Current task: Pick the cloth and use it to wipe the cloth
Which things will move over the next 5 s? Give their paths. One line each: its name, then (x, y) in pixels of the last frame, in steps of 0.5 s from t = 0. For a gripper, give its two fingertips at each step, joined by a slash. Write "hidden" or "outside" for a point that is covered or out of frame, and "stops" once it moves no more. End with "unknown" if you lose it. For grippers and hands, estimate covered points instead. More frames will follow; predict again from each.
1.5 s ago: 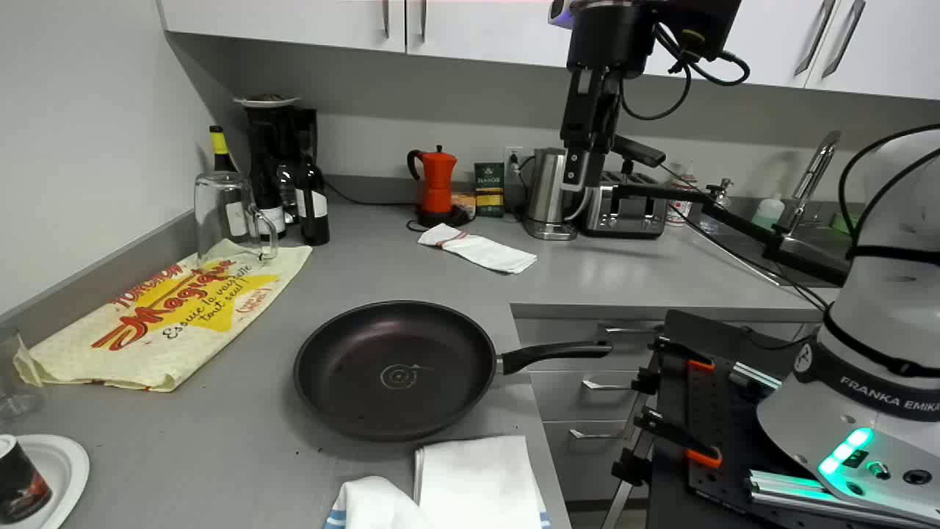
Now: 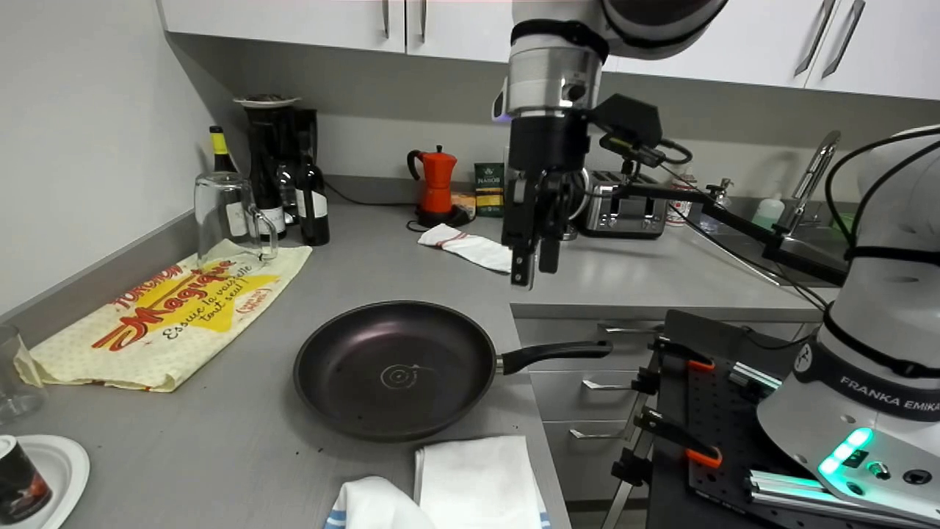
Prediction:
white cloth with blue stripes: (382, 517) (382, 517) (382, 517) (382, 517) (382, 517) (382, 517) (382, 517) (380, 516) (374, 513) (368, 509) (370, 465)
gripper: (545, 271)/(520, 289) (496, 380)/(459, 420) (447, 440)/(387, 476) (420, 498)/outside outside outside outside outside outside outside (386, 489)/(375, 503)

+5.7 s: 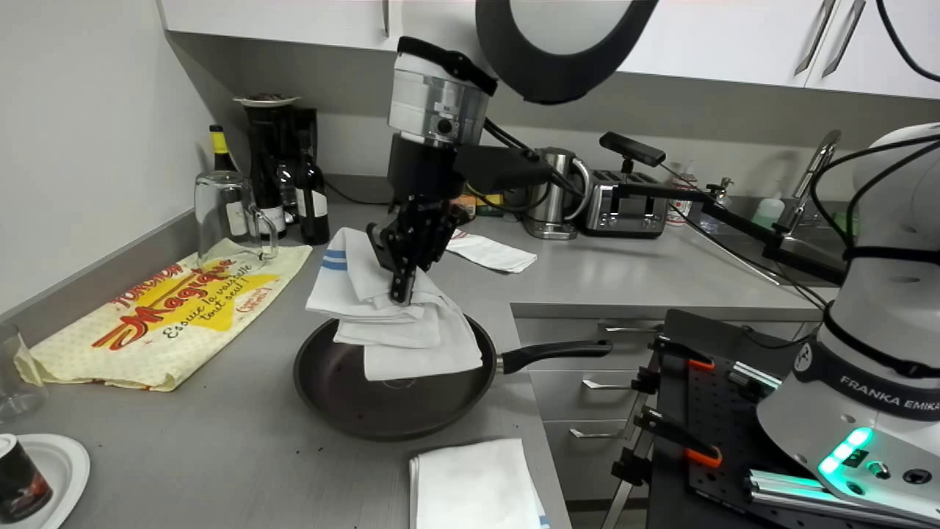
white cloth with blue stripes: (392, 312) (391, 320) (373, 351) (382, 386) (395, 411) (396, 407) (404, 400) (407, 385) (409, 363) (410, 341) (404, 331)
gripper: (408, 299)/(399, 303) (408, 304)/(400, 306) (382, 336)/(373, 337) (397, 379)/(388, 381) (405, 419)/(396, 422) (412, 420)/(404, 423) (431, 409)/(424, 414) (432, 384)/(426, 389) (430, 354)/(425, 359) (426, 335)/(423, 341) (420, 325)/(418, 332)

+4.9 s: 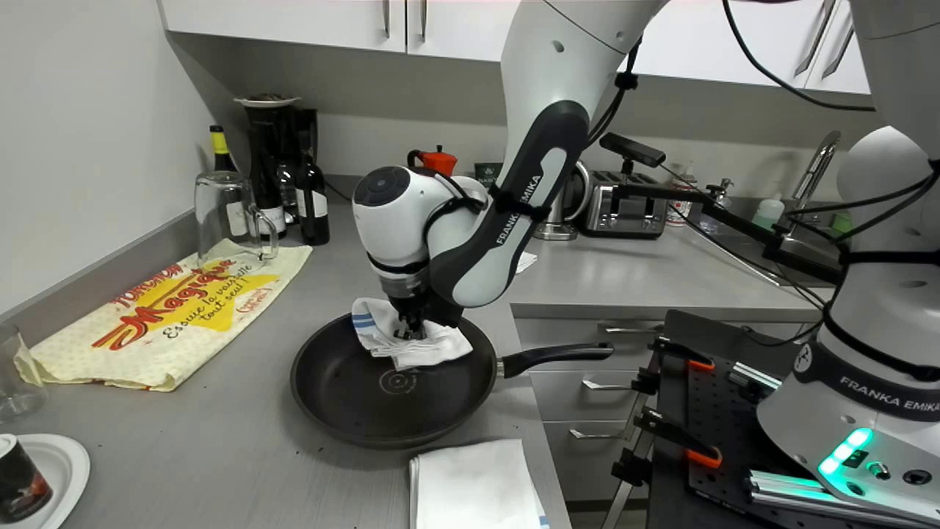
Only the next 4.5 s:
white cloth with blue stripes: (407, 334) (397, 324) (383, 312) (355, 361) (326, 410) (314, 502) (316, 521) (338, 522) stops
gripper: (422, 328)/(419, 335) (413, 312)/(412, 319) (402, 294)/(400, 302) (360, 300)/(356, 309) (349, 386)/(342, 398) (354, 517)/outside outside outside (418, 476)/outside (473, 432)/(447, 504)

